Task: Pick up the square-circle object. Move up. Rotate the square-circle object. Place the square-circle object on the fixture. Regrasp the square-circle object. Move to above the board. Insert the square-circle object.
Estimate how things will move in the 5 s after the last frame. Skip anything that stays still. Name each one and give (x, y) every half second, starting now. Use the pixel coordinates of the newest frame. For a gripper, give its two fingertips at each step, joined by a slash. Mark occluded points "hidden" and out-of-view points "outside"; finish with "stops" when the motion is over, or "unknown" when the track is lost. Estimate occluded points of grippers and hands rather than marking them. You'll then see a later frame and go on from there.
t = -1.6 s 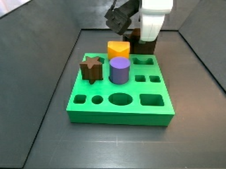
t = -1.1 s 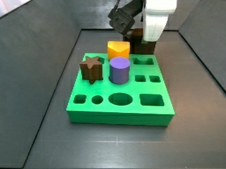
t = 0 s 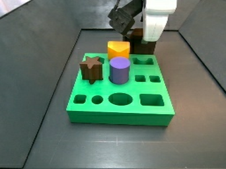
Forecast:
brown two-legged square-circle peg: (140, 41) (140, 41) (140, 41) (140, 41) (140, 39) (137, 25) (125, 12) (106, 1) (99, 1) (98, 3) (98, 3)
gripper: (145, 43)/(144, 24) (145, 43)/(144, 24) (145, 43)/(144, 24) (145, 43)/(144, 24) (145, 43)/(144, 24) (142, 28)/(142, 20) (128, 10)/(128, 2) outside outside outside outside

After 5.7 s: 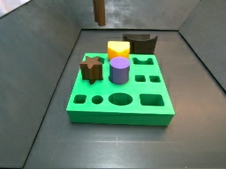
brown two-legged square-circle peg: (99, 3) (99, 3) (99, 6) (98, 17) (99, 28) (99, 30) stops
gripper: outside outside outside (94, 7)/(105, 7) (95, 22)/(105, 23) (95, 23)/(105, 24) (91, 23)/(110, 24) (88, 11)/(112, 11) (87, 2)/(111, 1) (87, 3)/outside (90, 4)/outside

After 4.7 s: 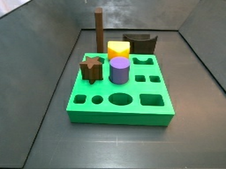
brown two-legged square-circle peg: (100, 31) (100, 31) (100, 31) (100, 31) (100, 31) (100, 31) (100, 31) (100, 31) (100, 31) (100, 30) (100, 23)
gripper: (88, 3)/outside (91, 4)/outside (95, 4)/outside (99, 4)/outside (104, 4)/outside (108, 3)/outside (110, 2)/(88, 0) (111, 2)/(87, 1) (110, 8)/(86, 7) (111, 23)/(88, 23) (107, 17)/(97, 16)

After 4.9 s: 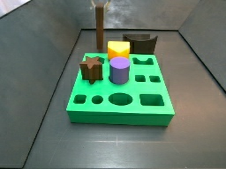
brown two-legged square-circle peg: (100, 26) (102, 12) (105, 2) (105, 0) (105, 0) (105, 0) (105, 2) (106, 10) (106, 19) (105, 28) (98, 35)
gripper: (106, 20)/(96, 19) (110, 3)/(99, 2) outside outside outside outside outside outside (116, 7)/(98, 4) (110, 13)/(98, 8) (99, 23)/(96, 16)

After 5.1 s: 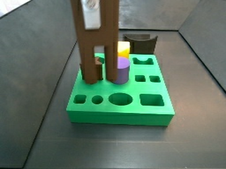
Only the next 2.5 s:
brown two-legged square-circle peg: (97, 36) (85, 49) (80, 60) (84, 68) (85, 76) (87, 87)
gripper: (95, 28)/(95, 21) (76, 50)/(79, 40) (76, 56)/(80, 45) (81, 65)/(84, 54) (81, 73)/(84, 61) (82, 87)/(86, 75)

